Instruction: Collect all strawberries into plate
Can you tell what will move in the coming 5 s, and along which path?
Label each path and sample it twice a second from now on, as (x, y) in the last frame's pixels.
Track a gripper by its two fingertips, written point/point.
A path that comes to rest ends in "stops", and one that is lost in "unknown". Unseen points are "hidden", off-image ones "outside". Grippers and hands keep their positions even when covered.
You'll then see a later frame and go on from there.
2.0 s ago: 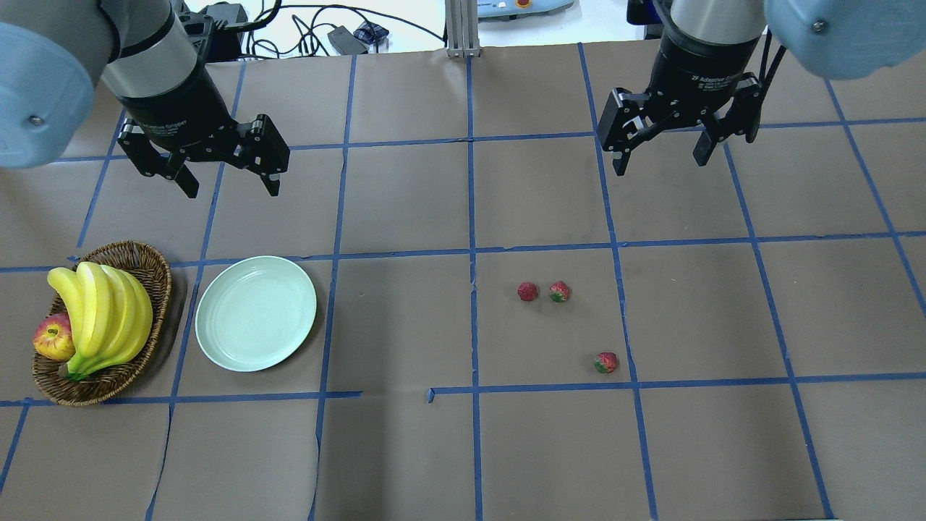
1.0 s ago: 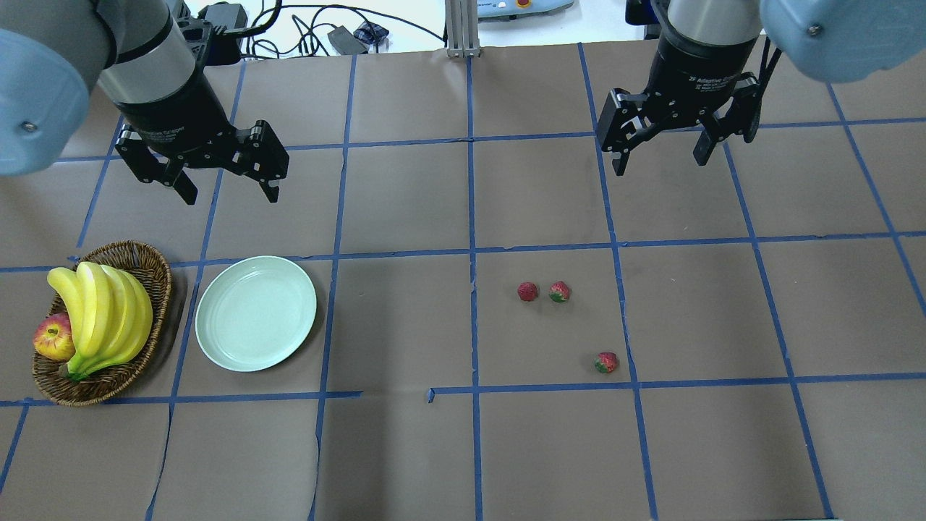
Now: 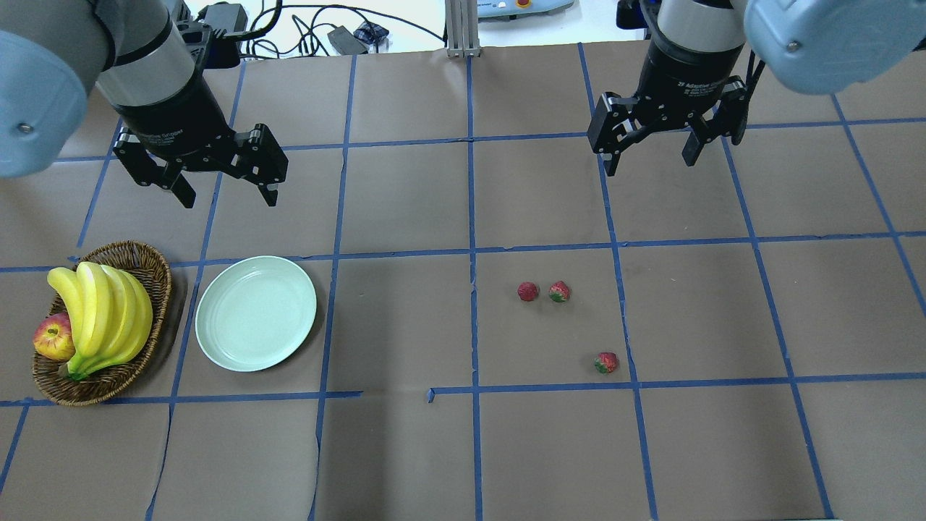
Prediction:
dark red strawberry: (528, 291) (528, 291) (528, 291) (528, 291) (528, 291) (528, 291) (528, 291) (528, 291) (526, 290) (516, 284) (505, 277)
robot's left gripper: (196, 203)/(272, 200) (196, 204)/(272, 202) (198, 208)/(273, 205) (201, 213)/(276, 210) (202, 214)/(277, 210) stops
robot's right gripper: (611, 170)/(684, 161) (599, 182)/(668, 175) (573, 214)/(635, 207) (538, 266)/(594, 256) (509, 280)/(562, 270) (508, 288)/(554, 278) (509, 297)/(550, 288) (503, 301)/(544, 291) (504, 302)/(544, 291) (513, 303)/(540, 294) (517, 291)/(534, 286)

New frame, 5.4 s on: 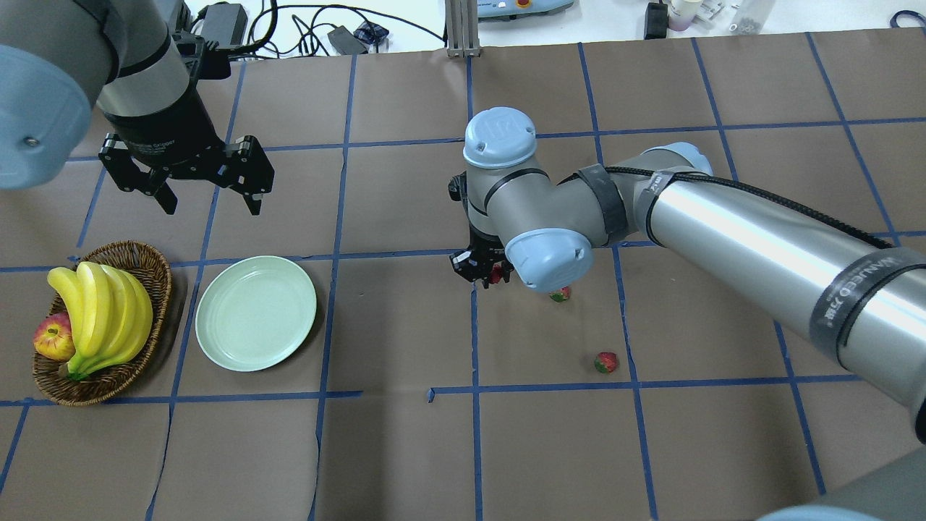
dark red strawberry: (496, 272) (463, 294) (446, 309) (435, 323) stops
robot's right gripper: (487, 284)/(504, 279) (450, 306)/(467, 300) (439, 320)/(456, 314) (432, 328)/(452, 321) (421, 323)/(472, 304) (491, 286)/(543, 267) (545, 269)/(597, 254) (530, 285)/(582, 276) (532, 298)/(580, 291) (543, 305)/(580, 300) (559, 299)/(573, 297)

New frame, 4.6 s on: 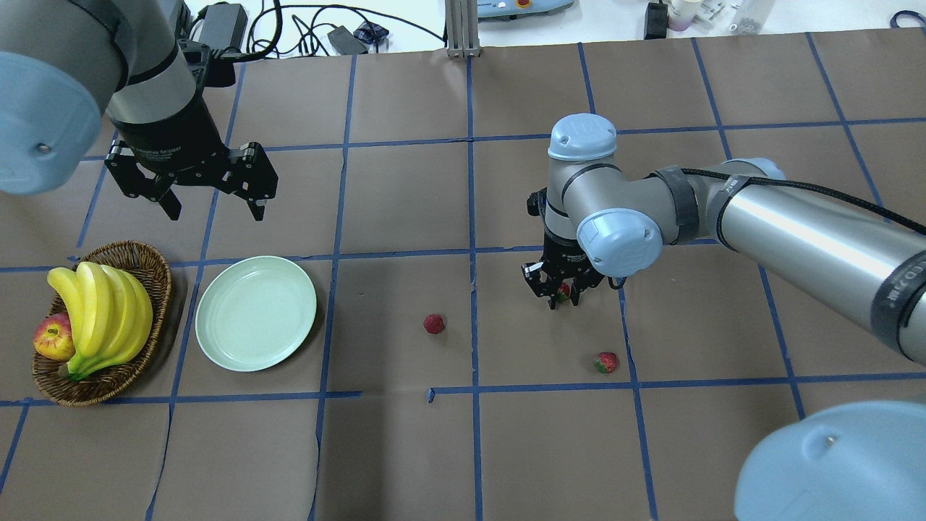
red strawberry with green leaves: (563, 291) (565, 275) (533, 251) (472, 256) (450, 264) (447, 266) (448, 271) stops
robot's right gripper: (549, 305)/(577, 300) (558, 295)/(573, 292) (527, 261)/(542, 259) (460, 271)/(474, 268) (442, 281)/(456, 279) (426, 288)/(460, 283) (451, 276)/(503, 263) (517, 276)/(575, 270) (573, 303)/(628, 320) (585, 312)/(632, 341) (586, 328)/(631, 361)

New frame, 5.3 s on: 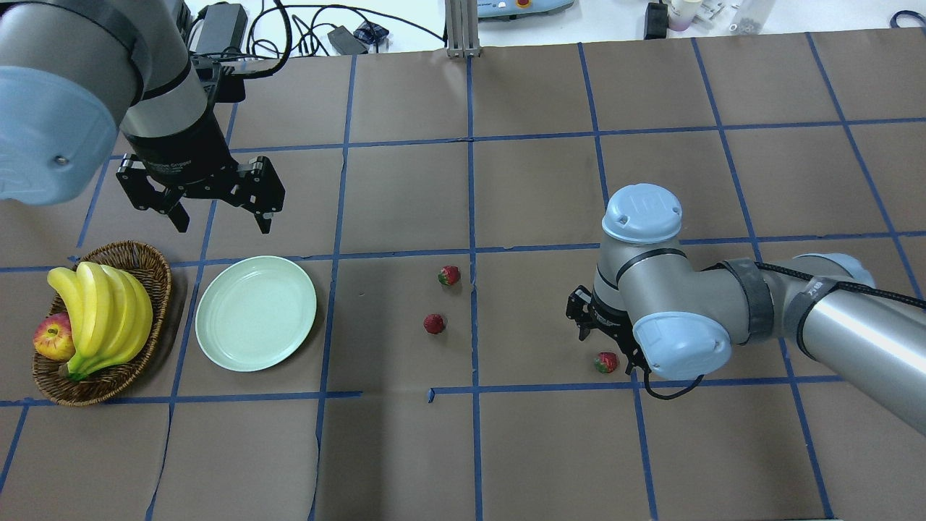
red strawberry with green leaves: (606, 362) (605, 361) (602, 345) (571, 304) (514, 249) (455, 252) (418, 267) (413, 279) (416, 287) stops
robot's right gripper: (587, 336)/(631, 369) (591, 345)/(624, 369) (597, 345)/(613, 357) (582, 291)/(598, 302) (513, 236)/(529, 246) (441, 239)/(458, 247) (408, 263)/(425, 270) (407, 273)/(423, 280) (403, 276)/(431, 287) (395, 248)/(448, 266) (486, 207)/(549, 213)

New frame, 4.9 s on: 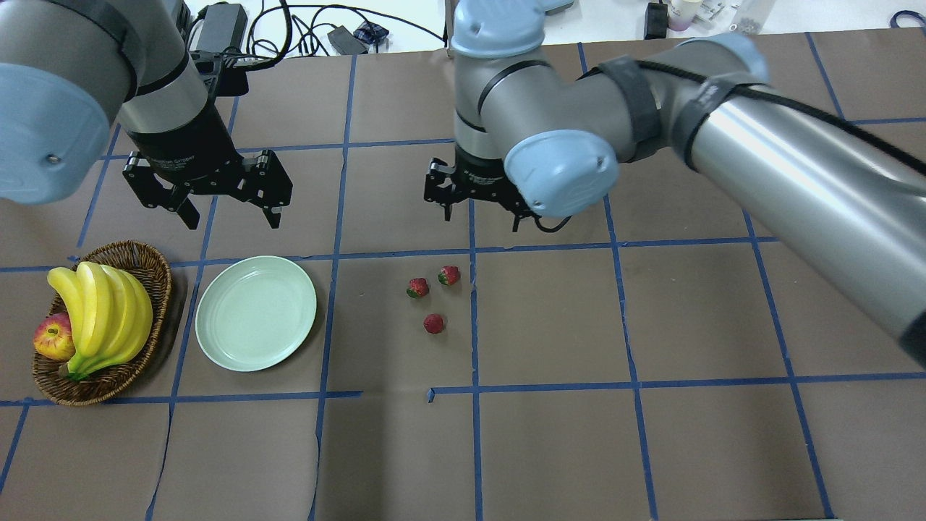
red strawberry with green leaves: (417, 288) (417, 288) (417, 288) (417, 288) (417, 288) (417, 288) (417, 288) (417, 288) (417, 288) (414, 287) (395, 274)
robot's left gripper: (199, 224)/(274, 223) (232, 220)/(305, 223) (269, 210)/(339, 211) (303, 210)/(368, 205) (337, 226)/(397, 223) (360, 248)/(415, 250) (380, 263)/(431, 267) (386, 274)/(434, 281) (389, 284)/(434, 291) (399, 294)/(423, 297) (397, 287)/(415, 290)
robot's right gripper: (453, 217)/(514, 227) (583, 188)/(655, 186) (632, 186)/(713, 181) (608, 216)/(692, 218) (606, 242)/(687, 236) (607, 262)/(686, 254) (608, 274)/(686, 265) (609, 280)/(685, 271) (607, 283)/(681, 274) stops

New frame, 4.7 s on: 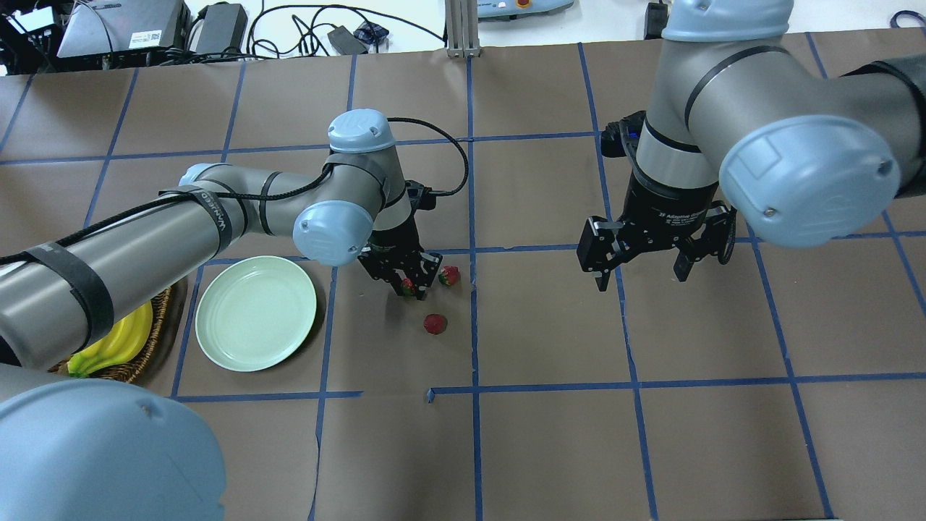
red strawberry with green leaves: (409, 285) (382, 264) (296, 262) (242, 289) (237, 321) (238, 337) stops
robot's left gripper: (402, 293)/(419, 296) (379, 274)/(396, 278) (283, 263)/(300, 271) (230, 294)/(246, 302) (226, 297)/(249, 308) (238, 261)/(283, 282) (309, 239)/(355, 256) (380, 235)/(422, 254) (411, 238)/(447, 255) (422, 248)/(457, 266) (436, 261)/(461, 274)
robot's right gripper: (603, 285)/(675, 276) (603, 281)/(675, 272) (603, 278)/(675, 269) (603, 276)/(675, 267) (602, 277)/(674, 269) (600, 276)/(672, 268) (599, 274)/(670, 267) (605, 273)/(676, 264) (624, 275)/(696, 262) stops

